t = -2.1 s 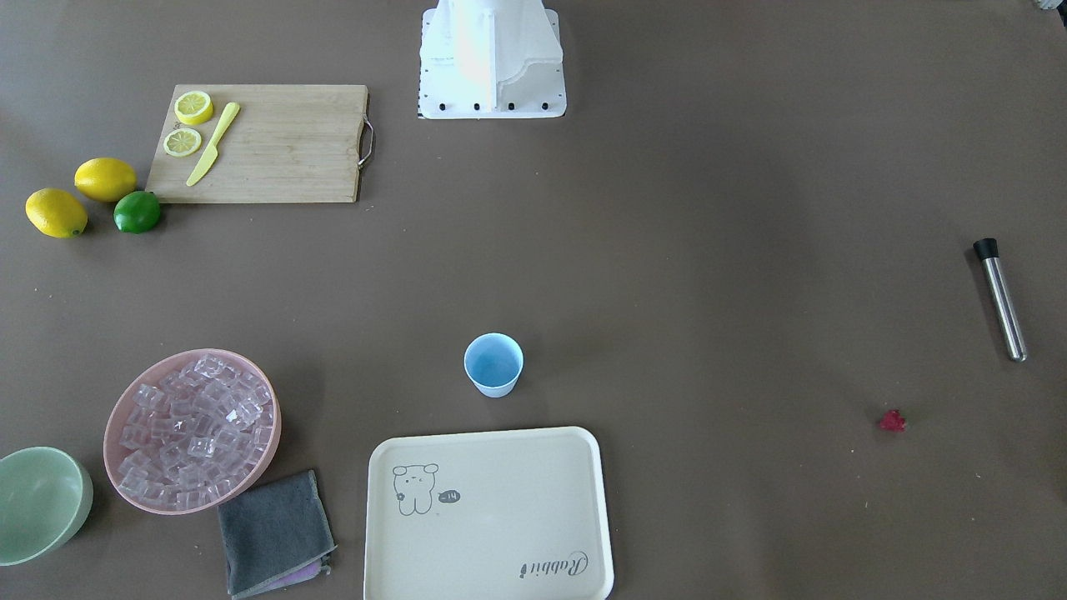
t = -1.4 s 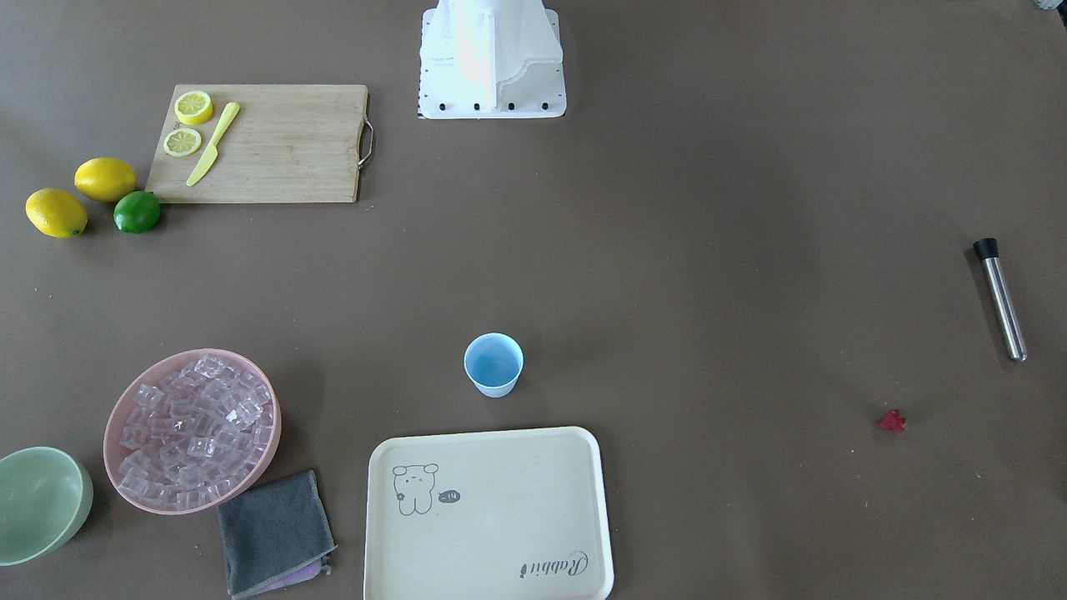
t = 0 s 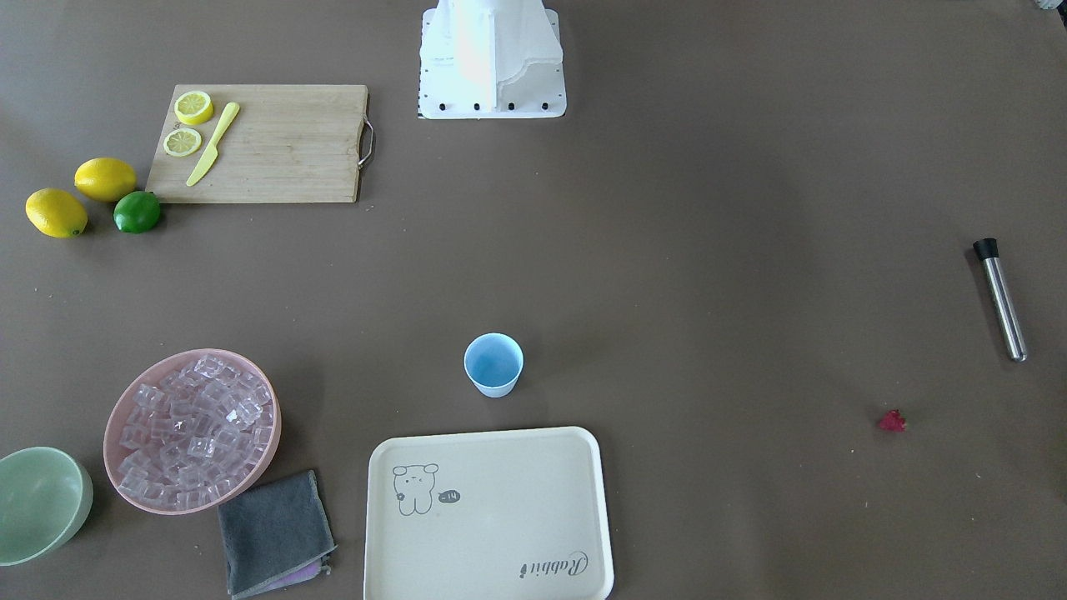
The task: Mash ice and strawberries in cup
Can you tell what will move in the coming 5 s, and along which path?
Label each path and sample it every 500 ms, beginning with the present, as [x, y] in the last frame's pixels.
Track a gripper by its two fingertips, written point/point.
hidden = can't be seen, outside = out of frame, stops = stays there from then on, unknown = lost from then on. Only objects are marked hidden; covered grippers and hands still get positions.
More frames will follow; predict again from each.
robot's right gripper: outside outside outside [158, 401]/[66, 408] [192, 449]/[113, 448] [218, 451]/[144, 445] [236, 445]/[166, 439] [239, 443]/[170, 435] [236, 444]/[170, 436] [224, 446]/[191, 443] [223, 443]/[203, 442]

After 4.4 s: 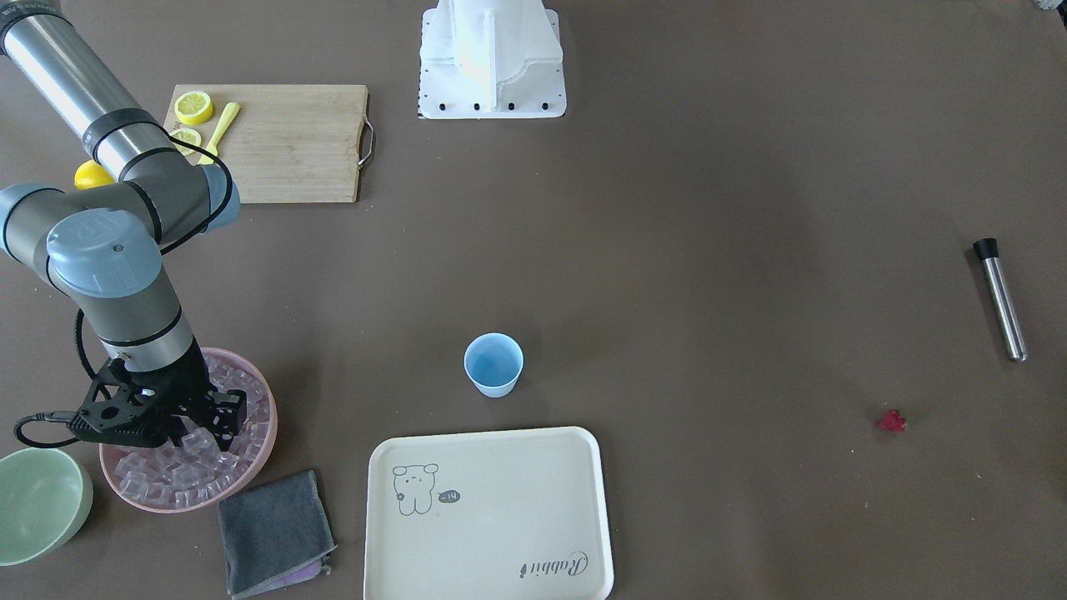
clear ice cube: [198, 443] [195, 443] [191, 443] [216, 437] [321, 412] [426, 387] [478, 374] [484, 373] [491, 372] stops
robot's right gripper: [229, 446]/[183, 441] [221, 445]/[201, 443] [221, 442]/[200, 441] [215, 436]/[192, 437] [302, 413]/[278, 416] [439, 378]/[417, 382] [501, 380]/[481, 384] [503, 384]/[483, 388] [503, 372]/[483, 377] [504, 360]/[486, 365] [527, 336]/[467, 354]

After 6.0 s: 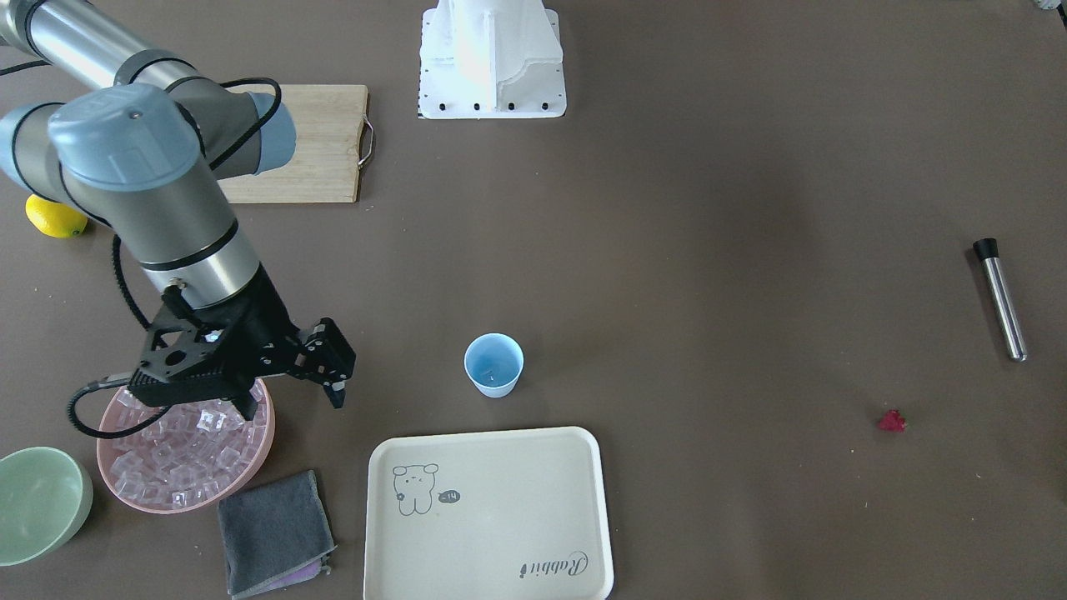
robot's left gripper: outside outside outside outside outside outside outside outside outside/[1062, 316] stops
robot's right gripper: [278, 424]/[196, 429] [195, 430]/[121, 424] [218, 419]/[154, 410] [227, 419]/[168, 407] [227, 419]/[178, 408] [230, 421]/[181, 410] [228, 422]/[181, 411] [233, 424]/[186, 413] [232, 425]/[186, 414] [230, 424]/[193, 415] [222, 422]/[205, 418]

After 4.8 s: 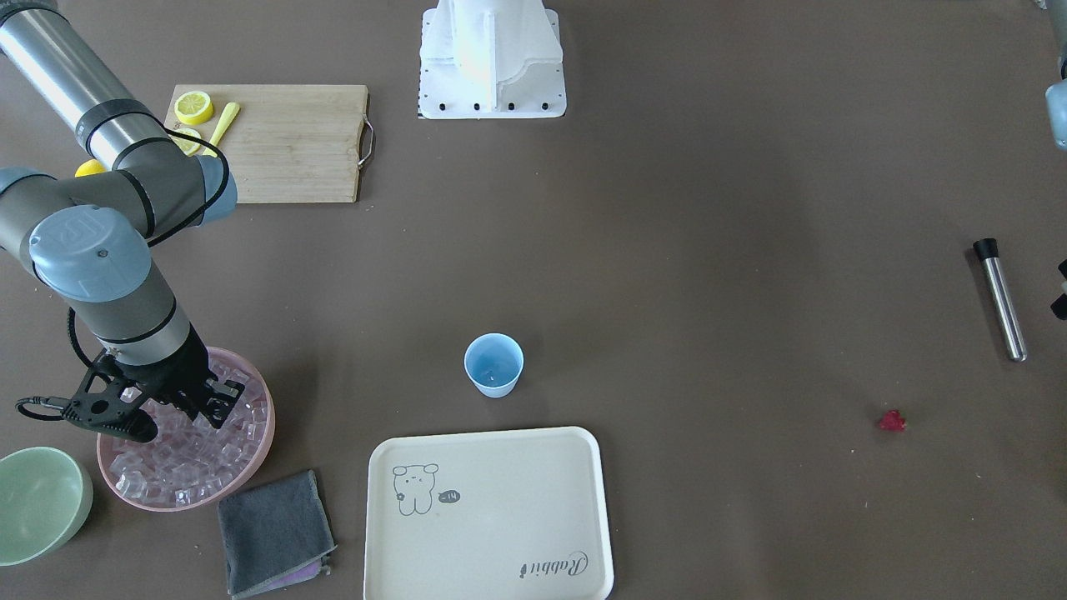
clear ice cube: [205, 422] [197, 423] [265, 419] [339, 415] [405, 400] [471, 384] [500, 375] stops
robot's left gripper: outside/[1059, 316] outside/[1058, 315] outside/[1057, 314] outside/[1056, 311] outside/[1055, 306] outside/[1054, 303] outside/[1053, 296] outside/[1051, 284] stops
robot's right gripper: [221, 422]/[205, 418] [208, 427]/[191, 423] [213, 438]/[193, 436] [346, 419]/[325, 421] [469, 389]/[448, 392] [514, 382]/[494, 385] [504, 380]/[485, 383] [501, 376]/[482, 379] [506, 369]/[483, 373] [517, 363]/[449, 378] [392, 409]/[314, 435]

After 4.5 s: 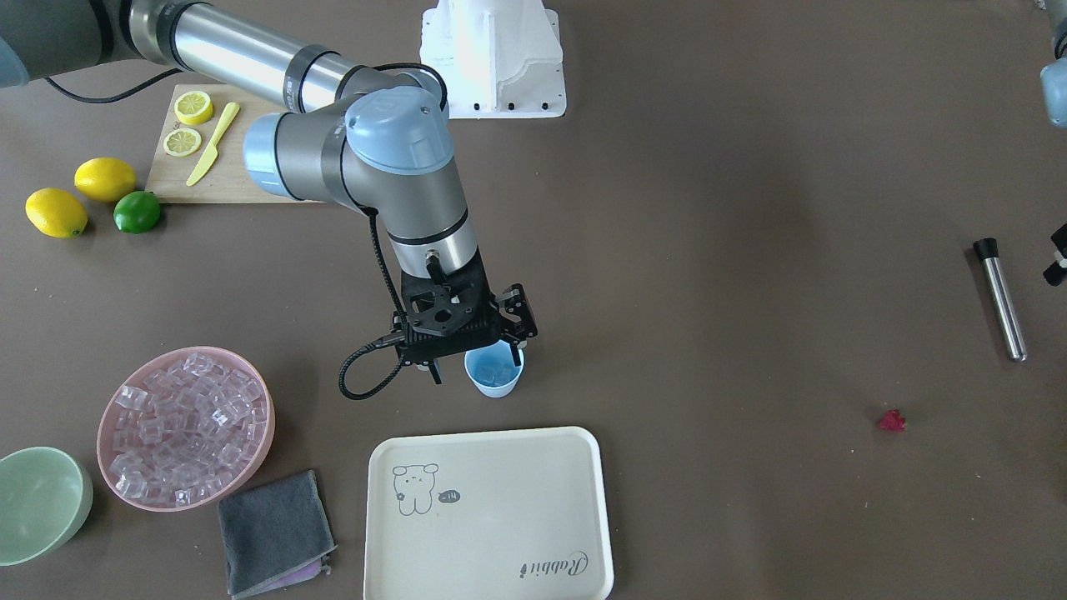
robot's right gripper: [515, 364]/[447, 379] [388, 410]/[309, 437] [255, 469]/[171, 471] [151, 505]/[78, 479] [157, 490]/[94, 457] [180, 471]/[124, 447] [170, 475]/[113, 452] [166, 484]/[108, 461] [167, 487]/[113, 466] stops

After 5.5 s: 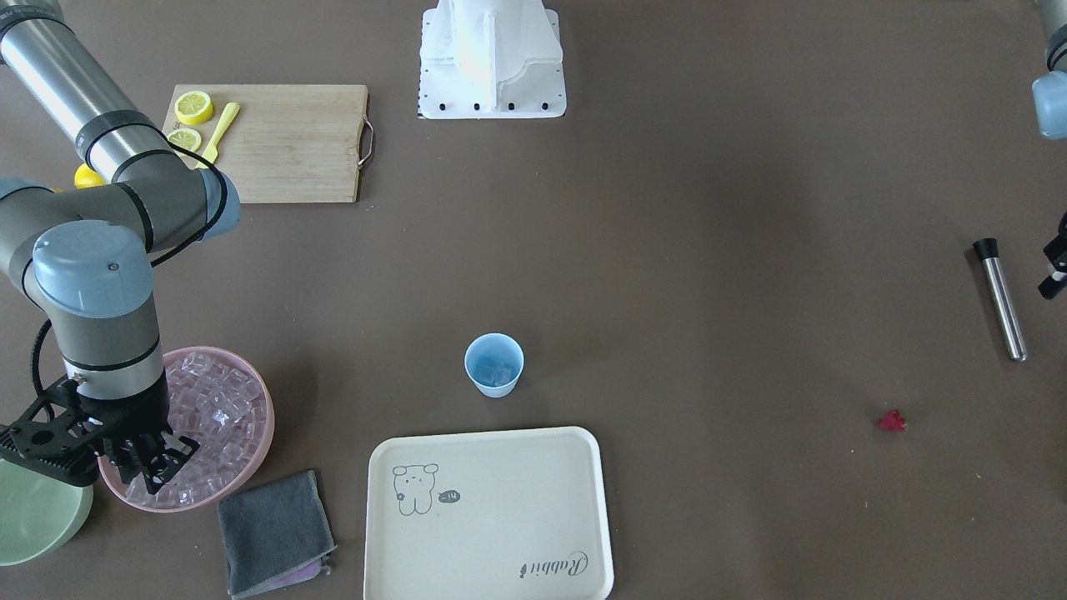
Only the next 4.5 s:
robot's left gripper: outside/[1047, 296] outside/[1047, 299] outside/[1048, 303] outside/[1047, 300] outside/[1047, 293] outside/[1048, 286] outside/[1047, 288] outside/[1046, 285] outside/[1045, 276] outside/[1044, 268]
robot's right gripper: [157, 488]/[135, 480] [160, 486]/[137, 479] [149, 478]/[125, 472] [186, 450]/[186, 450] [211, 419]/[211, 419] [174, 405]/[138, 407] [187, 402]/[103, 413] [201, 429]/[118, 438] [224, 431]/[147, 440] [235, 440]/[161, 457]

